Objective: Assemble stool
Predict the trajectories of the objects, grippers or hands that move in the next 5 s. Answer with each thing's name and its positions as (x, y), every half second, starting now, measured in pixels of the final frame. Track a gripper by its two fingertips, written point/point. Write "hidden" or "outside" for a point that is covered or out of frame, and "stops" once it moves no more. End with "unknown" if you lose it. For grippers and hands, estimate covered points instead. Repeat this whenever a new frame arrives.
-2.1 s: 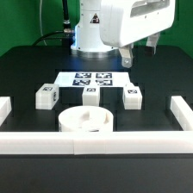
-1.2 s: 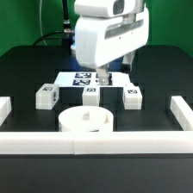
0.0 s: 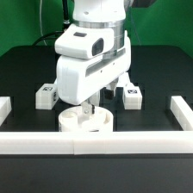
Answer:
round white stool seat: (86, 122) (87, 122) (96, 122) (110, 122) (125, 122) (142, 122) (157, 122) stops
gripper: (90, 113)/(107, 99) (91, 119)/(108, 105) (96, 117)/(104, 110) (96, 117)/(104, 110) (126, 119)/(132, 112) (151, 118)/(156, 111) (162, 119)/(167, 112) (161, 122)/(169, 111) (159, 110)/(171, 97) (139, 87)/(153, 78) (124, 87)/(141, 78)

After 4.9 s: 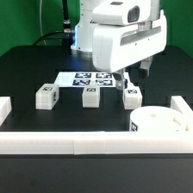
white stool leg with markers: (132, 96) (132, 96) (132, 96) (132, 96) (132, 96) (132, 96) (132, 96) (133, 96) (136, 92) (143, 72) (146, 70)
gripper: (125, 87)/(141, 78) (113, 89)/(141, 83) (115, 89)/(147, 87) (118, 92)/(150, 91) (121, 92)/(152, 91) (121, 90)/(151, 90) (118, 92)/(147, 91) (124, 96)/(144, 95) (127, 94)/(143, 94) (134, 68)/(150, 67) (136, 68)/(153, 67)

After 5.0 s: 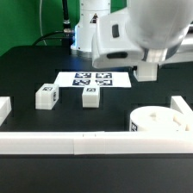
white stool leg with markers: (146, 70) (152, 67) (159, 65) (165, 75) (173, 77) (175, 83) (173, 95) (175, 99) (174, 103) (173, 104) (171, 103)
gripper: (136, 68)/(153, 67) (141, 66)/(159, 65) (148, 66)/(167, 64) (153, 75)/(173, 72) (156, 78)/(176, 76) (164, 79)/(183, 77) (162, 90)/(181, 89) (164, 97)/(183, 95) (164, 102)/(183, 100) (161, 104)/(180, 102) (155, 95)/(191, 91)

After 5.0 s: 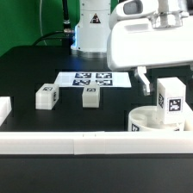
white stool leg with markers: (171, 103) (171, 103) (171, 103) (171, 103) (172, 103) (173, 103) (174, 103) (176, 102) (177, 103) (179, 102) (180, 103)
gripper: (155, 95)/(191, 91) (155, 77)/(191, 73) (152, 81)/(189, 77) (147, 82)/(183, 76) (155, 88)/(190, 81) (162, 95)/(189, 89) (165, 93)/(185, 91) (169, 92)/(188, 93) (172, 91)/(188, 95) (180, 91)/(184, 96) (183, 90)/(180, 97)

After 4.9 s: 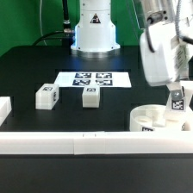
gripper: (183, 90)/(181, 96) (185, 88)/(178, 98) (185, 76)/(189, 87) (178, 76)/outside (173, 78)/outside (171, 82)/outside (171, 87)/outside (175, 93)/outside (171, 99)/(191, 88) (174, 97)/(185, 91) (171, 96)/(189, 94)

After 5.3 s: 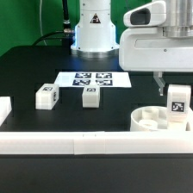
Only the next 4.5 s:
white stool leg with markers: (178, 105) (175, 105) (173, 104) (174, 103) (173, 102) stops
gripper: (170, 95)/(190, 95) (170, 94)/(189, 97) (173, 93)/(186, 97) (180, 93)/(186, 97) (183, 93)/(178, 99) (186, 93)/(178, 99) (190, 75)/(183, 83) (182, 74)/outside (177, 73)/outside (178, 71)/outside

